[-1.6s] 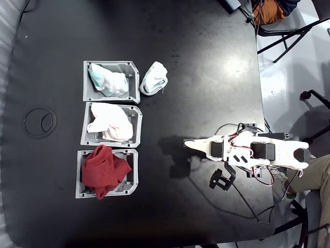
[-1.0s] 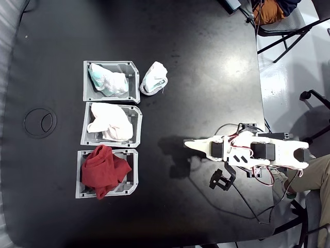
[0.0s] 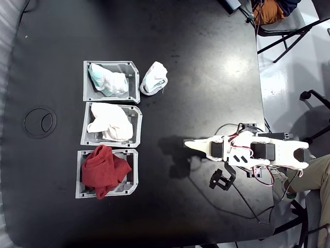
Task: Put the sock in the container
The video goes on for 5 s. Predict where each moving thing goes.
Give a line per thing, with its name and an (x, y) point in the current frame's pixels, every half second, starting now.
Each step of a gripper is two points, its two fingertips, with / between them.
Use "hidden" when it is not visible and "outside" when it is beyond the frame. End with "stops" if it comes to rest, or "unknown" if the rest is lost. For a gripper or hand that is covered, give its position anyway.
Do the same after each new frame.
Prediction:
gripper: (183, 147)/(183, 147) (199, 129)/(199, 129) (217, 114)/(217, 114) (198, 100)/(198, 100) (185, 88)/(185, 88) (172, 72)/(172, 72) (158, 67)/(158, 67) (156, 53)/(156, 53) (150, 54)/(151, 53) (151, 61)/(154, 49) (154, 68)/(158, 51)

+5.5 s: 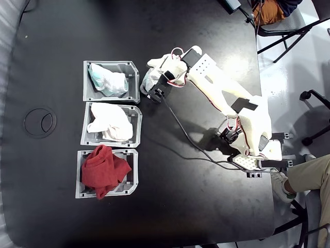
white and mint sock with gray patch: (154, 79) (153, 80) (153, 80) (152, 79) (151, 77) (133, 66) (115, 65) (110, 75) (110, 82) stops
gripper: (154, 69)/(158, 53) (151, 72)/(154, 57) (150, 71)/(151, 68) (150, 71)/(150, 70) (147, 70)/(148, 68) (134, 32)/(135, 30) (111, 51)/(111, 49) (104, 68)/(104, 66) (106, 73)/(106, 71) (107, 74)/(108, 66) (113, 78)/(115, 58)

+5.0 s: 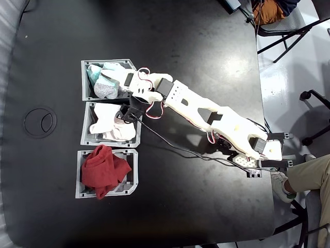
gripper: (113, 78)/(115, 58) (117, 77)/(119, 54) (123, 81)/(124, 64) (136, 93)/(136, 93) (136, 89)/(136, 89) (163, 99)/(163, 99) (208, 118)/(208, 118) (212, 123)/(212, 123) (193, 125)/(193, 125) (187, 124)/(187, 124) (187, 124)/(187, 124)

